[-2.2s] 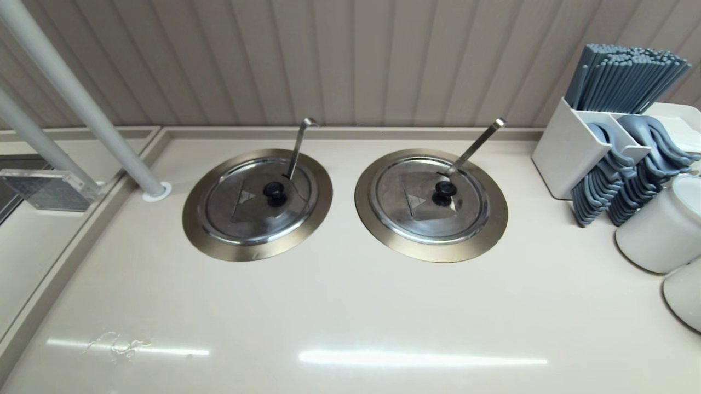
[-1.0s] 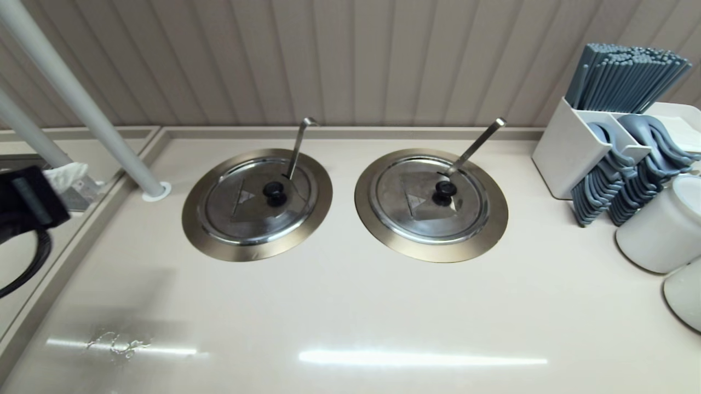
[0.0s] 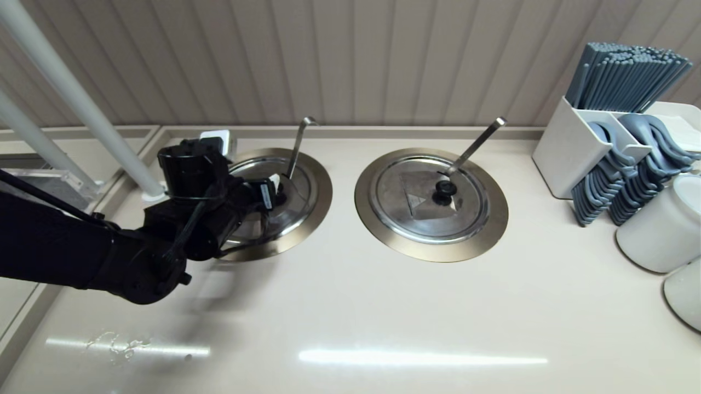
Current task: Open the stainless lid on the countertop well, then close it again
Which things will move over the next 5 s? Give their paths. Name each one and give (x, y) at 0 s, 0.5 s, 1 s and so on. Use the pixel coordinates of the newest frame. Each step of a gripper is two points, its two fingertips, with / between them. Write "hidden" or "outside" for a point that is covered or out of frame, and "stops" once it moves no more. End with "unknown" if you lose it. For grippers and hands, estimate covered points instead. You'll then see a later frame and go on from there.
steel ladle with hooked handle: (297, 150) (297, 150) (297, 150) (297, 150) (296, 150) (294, 150) (283, 147) (279, 146) (284, 146) (299, 152) (299, 152)
robot's left gripper: (235, 182)/(274, 179) (232, 186)/(279, 182) (243, 189)/(290, 184) (239, 189)/(286, 184) (236, 190)/(283, 185) (231, 193)/(278, 189) (223, 189)/(272, 184) (228, 190)/(276, 186) (239, 192)/(288, 188) (244, 194)/(292, 191) (231, 191)/(280, 186)

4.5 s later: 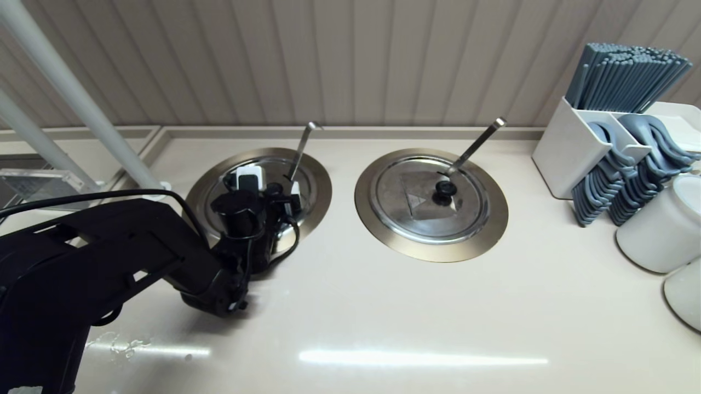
robot's left gripper: (244, 194)/(292, 191) (230, 190)/(279, 185) (228, 191)/(277, 185) (225, 188)/(275, 182) (228, 191)/(278, 185) (237, 193)/(285, 188) (232, 192)/(281, 186) (232, 197)/(281, 191) (228, 200)/(277, 193) (223, 199)/(273, 191) (220, 193)/(271, 185)

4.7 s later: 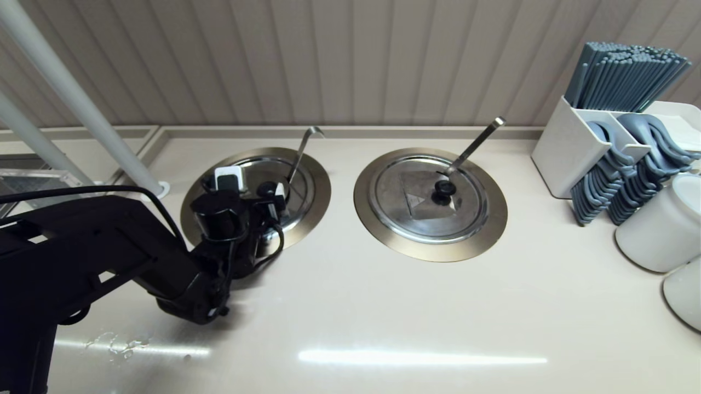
robot's left gripper: (222, 196)/(272, 188) (219, 192)/(270, 183) (212, 184)/(264, 175) (196, 178)/(249, 167) (184, 173)/(238, 162) (173, 172)/(228, 159) (201, 182)/(252, 169) (216, 190)/(265, 178) (229, 194)/(278, 188) (236, 203)/(284, 199) (234, 205)/(282, 201)

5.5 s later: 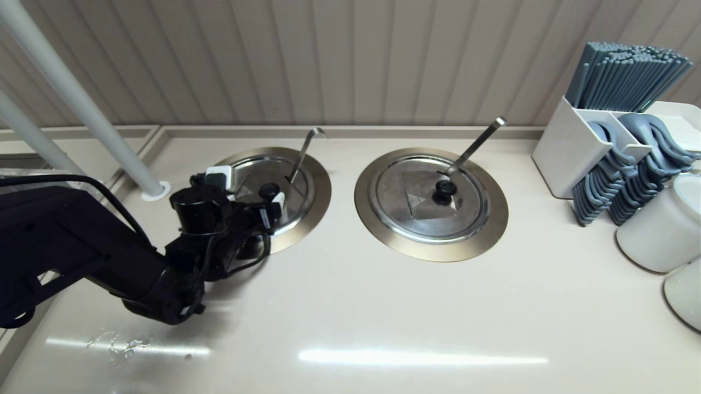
hinged stainless lid with black knob: (261, 198) (261, 198) (261, 198) (261, 198) (261, 198) (259, 196) (257, 195) (254, 192) (249, 190) (246, 189) (243, 188)
robot's left gripper: (231, 203)/(280, 198) (227, 196)/(276, 191) (226, 195)/(276, 189) (237, 203)/(285, 199) (226, 199)/(275, 196) (223, 196)/(273, 193) (219, 190)/(269, 186) (207, 182)/(259, 177) (195, 177)/(248, 170) (187, 173)/(240, 166) (172, 169)/(226, 160)

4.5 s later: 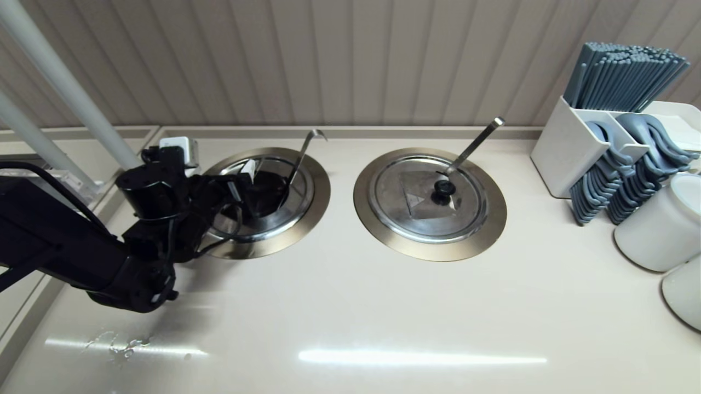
hinged stainless lid with black knob: (246, 189) (243, 189) (251, 193) (261, 199) (261, 199) (261, 199) (261, 199) (261, 199) (259, 197) (257, 195) (254, 193)
robot's left gripper: (187, 173)/(241, 166) (172, 169)/(227, 161) (164, 171)/(218, 163) (165, 171)/(219, 163) (216, 189)/(265, 182) (234, 200)/(282, 195) (240, 208)/(288, 205) (228, 203)/(276, 199) (223, 198)/(272, 193) (218, 190)/(268, 185) (209, 184)/(260, 179)

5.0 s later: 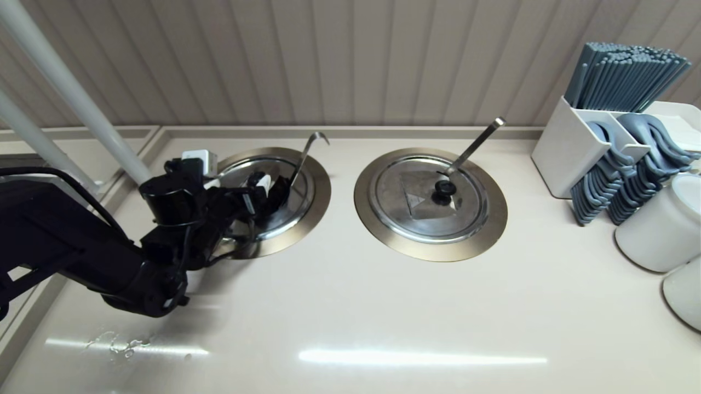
hinged stainless lid with black knob: (254, 193) (251, 192) (249, 191) (247, 191) (245, 190) (242, 188) (239, 186) (235, 184) (227, 182) (217, 183) (216, 186)
robot's left gripper: (209, 184)/(260, 179) (203, 180)/(254, 173) (201, 180)/(251, 174) (197, 179)/(247, 174) (184, 174)/(234, 168) (175, 171)/(226, 164) (168, 170)/(219, 163) (157, 167)/(209, 159) (125, 157)/(180, 147) (93, 138)/(152, 126) (114, 145)/(168, 129)

